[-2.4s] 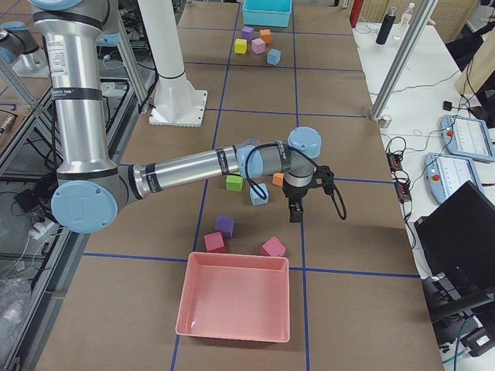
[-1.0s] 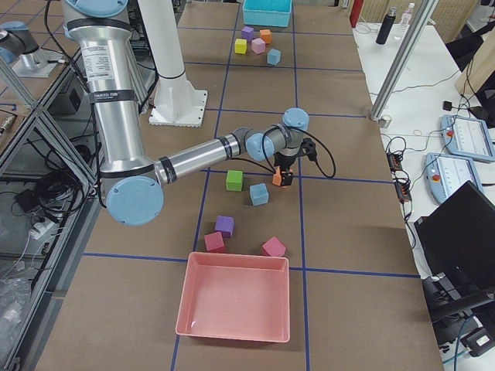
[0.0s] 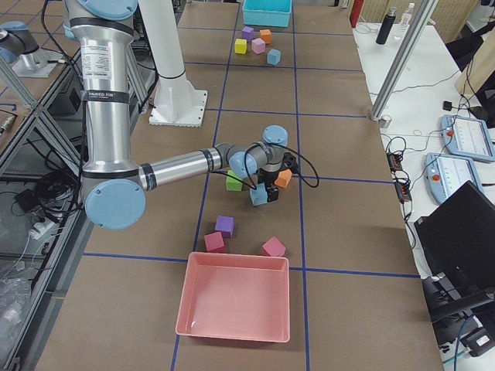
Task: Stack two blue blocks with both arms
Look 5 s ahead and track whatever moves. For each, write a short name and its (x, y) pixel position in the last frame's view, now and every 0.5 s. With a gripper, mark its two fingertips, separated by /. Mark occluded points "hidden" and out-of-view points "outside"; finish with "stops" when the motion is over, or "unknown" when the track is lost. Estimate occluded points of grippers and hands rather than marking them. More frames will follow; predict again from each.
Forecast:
light blue block: (259, 194) (259, 194) (259, 194) (260, 189) (264, 178) (273, 142) (269, 112) (262, 99) (259, 101) (256, 103) (255, 104)
robot's left gripper: outside outside outside outside outside (282, 3)/(280, 9) (282, 28)/(278, 36) (282, 42)/(278, 50) (282, 48)/(278, 55) (279, 52)/(275, 59) (278, 52)/(273, 60)
robot's right gripper: (260, 184)/(269, 201) (257, 185)/(265, 202) (255, 186)/(263, 202) (257, 191)/(262, 201) (262, 176)/(266, 186) (274, 132)/(277, 143) (267, 106)/(268, 115) (263, 95)/(263, 103) (260, 97)/(259, 104) (257, 101)/(256, 108) (256, 100)/(254, 108)

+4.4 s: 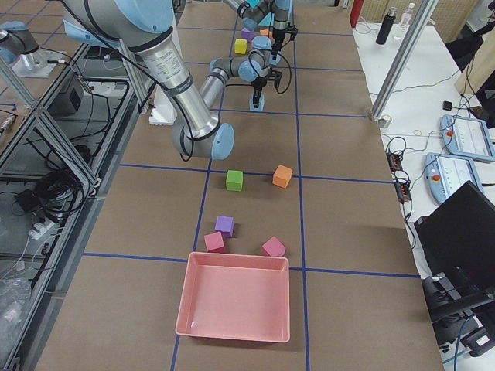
light blue block: (274, 56) (274, 56) (274, 56) (274, 56) (274, 56) hidden hidden hidden (265, 89) (263, 93) (260, 95)
robot's left gripper: (280, 51)/(276, 58) (278, 52)/(273, 60) (278, 52)/(273, 60) (277, 53)/(273, 60) (276, 55)/(273, 60) (276, 56)/(274, 60) (278, 55)/(277, 60) (269, 74)/(269, 80) (267, 87)/(267, 94) (265, 91)/(265, 98) (261, 94)/(261, 101)
robot's right gripper: (258, 100)/(256, 107) (257, 101)/(255, 108) (255, 101)/(253, 108) (256, 103)/(255, 110) (264, 94)/(262, 107) (278, 100)/(277, 114) (295, 132)/(299, 148) (313, 176)/(321, 196) (323, 198)/(334, 221) (324, 203)/(335, 227) (324, 203)/(334, 227)

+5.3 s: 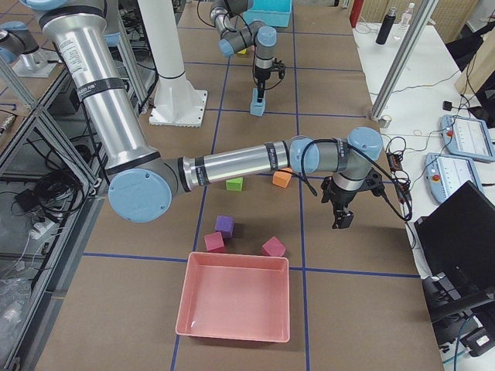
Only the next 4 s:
robot's left gripper: (261, 94)/(261, 101) (262, 89)/(262, 100) (271, 72)/(270, 81) (292, 23)/(290, 30) outside outside outside outside outside
robot's right gripper: (324, 203)/(335, 227) (324, 203)/(335, 227) (323, 205)/(334, 228) (321, 207)/(331, 231) (319, 209)/(328, 233) (316, 204)/(325, 228) (316, 201)/(325, 225) (316, 202)/(324, 227) (313, 210)/(319, 235)

